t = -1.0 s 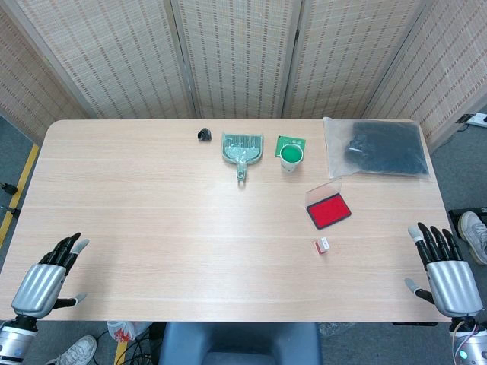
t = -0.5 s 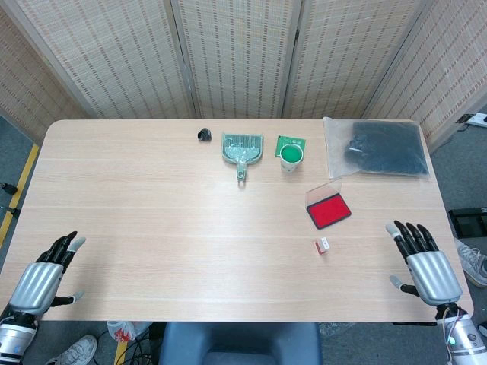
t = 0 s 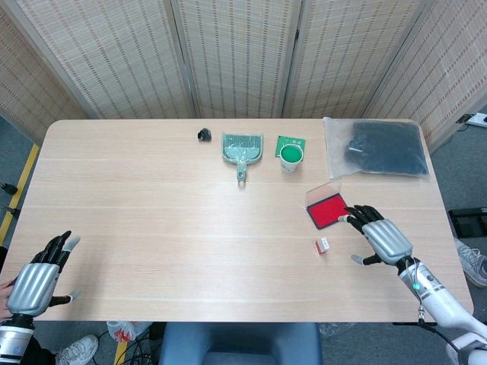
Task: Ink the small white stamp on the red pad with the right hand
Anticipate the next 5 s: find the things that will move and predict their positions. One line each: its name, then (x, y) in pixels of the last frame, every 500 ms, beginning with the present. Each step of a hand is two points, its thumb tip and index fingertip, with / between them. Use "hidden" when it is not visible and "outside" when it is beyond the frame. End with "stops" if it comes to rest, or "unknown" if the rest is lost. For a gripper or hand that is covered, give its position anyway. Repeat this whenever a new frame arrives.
small white stamp: (322, 246) (322, 246) (322, 246) (322, 246) (322, 246) (323, 239) (330, 223) (337, 210) stops
right robot hand: (352, 257)/(339, 219) (326, 251)/(314, 223) (329, 252)/(316, 227) (330, 255)/(319, 235) (327, 252)/(320, 237) (326, 245)/(320, 232) (333, 231)/(328, 216) (339, 218)/(335, 202) stops

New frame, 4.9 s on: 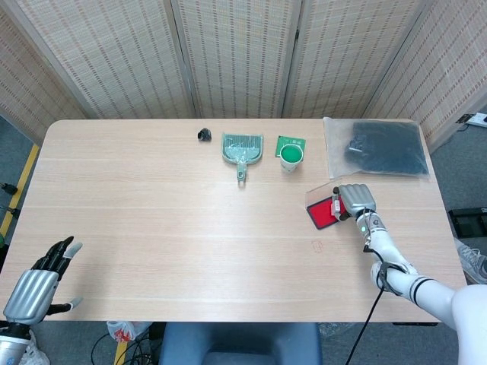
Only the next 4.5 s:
small white stamp: (336, 207) (335, 208) (324, 229) (324, 240) stops
right robot hand: (337, 215)/(334, 199) (336, 215)/(333, 200) (327, 234)/(323, 221) (329, 245)/(323, 232) (330, 249)/(323, 236) (334, 256)/(319, 225) (343, 257)/(324, 212) (371, 260)/(362, 210) (402, 273)/(402, 222) (405, 276)/(406, 224)

